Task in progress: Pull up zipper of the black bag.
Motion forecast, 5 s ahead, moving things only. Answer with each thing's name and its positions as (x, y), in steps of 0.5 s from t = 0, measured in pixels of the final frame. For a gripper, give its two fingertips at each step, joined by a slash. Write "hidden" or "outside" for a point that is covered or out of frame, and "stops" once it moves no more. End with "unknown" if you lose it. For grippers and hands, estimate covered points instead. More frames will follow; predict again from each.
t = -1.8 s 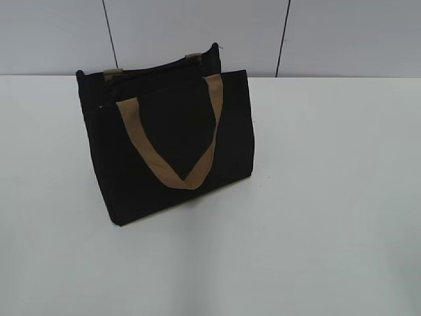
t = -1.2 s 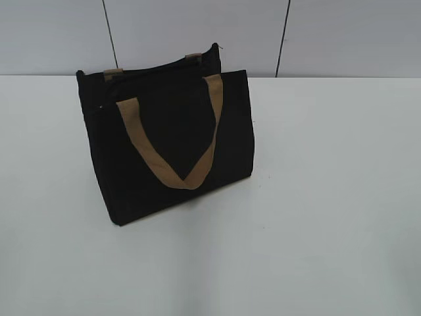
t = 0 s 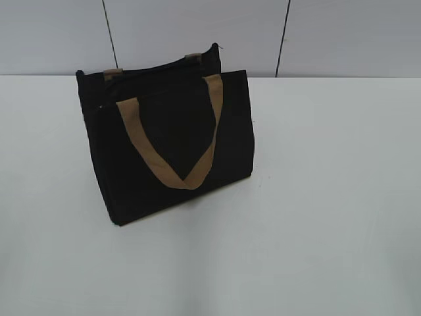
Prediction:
robot's left gripper: outside outside outside/(18, 114) (38, 112)/(60, 123) (80, 151)/(94, 166) (95, 156)/(106, 172) (103, 154)/(113, 170) (108, 141)/(116, 153) (110, 147)/(110, 148) (101, 140)/(101, 140) (78, 96)/(78, 97)

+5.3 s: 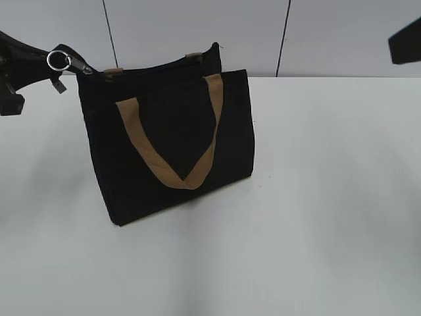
black tote bag with tan handles: (167, 136) (162, 134) (161, 135) (160, 135) (158, 135) (158, 135) (158, 136) (162, 135) (166, 133) (168, 132) (165, 135)
robot's left gripper: (63, 68)/(63, 68) (53, 51)/(53, 51) (53, 48)/(53, 49) (53, 48)/(53, 49) (53, 48)/(53, 49) (53, 49)/(53, 49) (53, 52)/(53, 53) (58, 85)/(59, 85) (53, 99)/(53, 99) (54, 101)/(54, 101) (45, 81)/(61, 100)
robot's right gripper: (413, 55)/outside (232, 31)/(256, 28) (117, 44)/(140, 32) (82, 87)/(97, 65) (85, 90)/(98, 73) (89, 94)/(98, 84) (106, 88)/(106, 88) (152, 74)/(152, 74) (209, 60)/(209, 60) (244, 57)/(244, 57) (243, 62)/(257, 52)

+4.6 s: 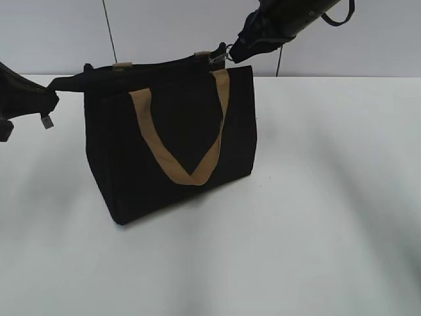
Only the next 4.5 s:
robot's left gripper: (54, 101)/(54, 101) (43, 77)/(63, 99) (35, 89)/(61, 105) outside/(5, 64) outside outside outside stops
robot's right gripper: (244, 57)/(244, 57) (243, 59)/(258, 49) (271, 27)/(287, 11) (351, 3)/outside outside outside outside outside stops

